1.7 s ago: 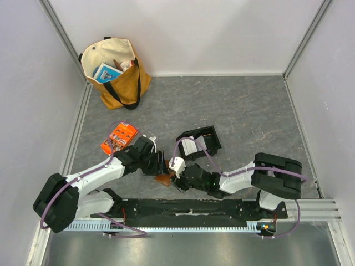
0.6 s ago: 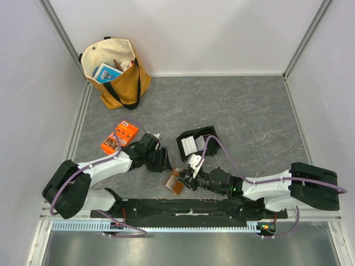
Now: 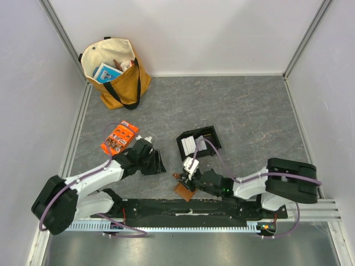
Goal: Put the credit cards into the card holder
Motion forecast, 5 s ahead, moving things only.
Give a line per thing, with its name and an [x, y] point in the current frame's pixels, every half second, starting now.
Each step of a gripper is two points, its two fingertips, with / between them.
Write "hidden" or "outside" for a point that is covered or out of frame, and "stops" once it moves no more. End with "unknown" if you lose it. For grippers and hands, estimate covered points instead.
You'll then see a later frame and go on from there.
brown leather card holder: [185, 189] [187, 189] [187, 188] [189, 184] [192, 181] [206, 173] [207, 181] [192, 181] [185, 181] stops
robot's left gripper: [157, 172]/[165, 170] [155, 172]/[164, 170] [166, 180]/[175, 180] [172, 187]/[177, 187] [180, 186]/[182, 187] [163, 173]/[171, 173] [151, 170]/[159, 168] [149, 170]/[158, 167] [163, 175]/[169, 175] [176, 178]/[179, 178] [181, 178]/[183, 178]
robot's right gripper: [176, 178]/[178, 176] [173, 166]/[184, 157] [197, 187]/[206, 187] [191, 185]/[200, 188] [194, 181]/[194, 181] [208, 165]/[208, 165] [205, 178]/[205, 178] [174, 177]/[182, 174] [201, 165]/[201, 165] [197, 169]/[197, 169] [194, 176]/[194, 176]

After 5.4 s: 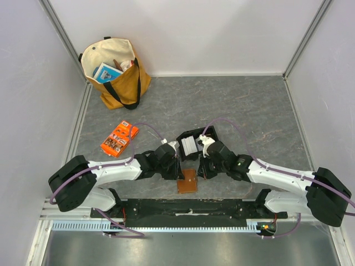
robot's right gripper: [197, 174]/[197, 174] [197, 179]/[197, 179] [195, 181]/[195, 181] [195, 182]/[195, 182] [193, 181]/[193, 181] [193, 175]/[193, 175] [194, 177]/[194, 177] [194, 177]/[194, 177] [194, 177]/[194, 177] stops

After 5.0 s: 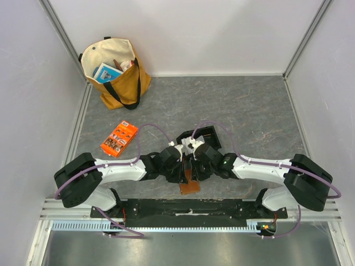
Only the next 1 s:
robot's left gripper: [187, 182]/[187, 182] [187, 182]/[187, 182] [179, 177]/[188, 178]
robot's right gripper: [192, 178]/[192, 178] [191, 179]/[191, 179] [190, 174]/[199, 171]

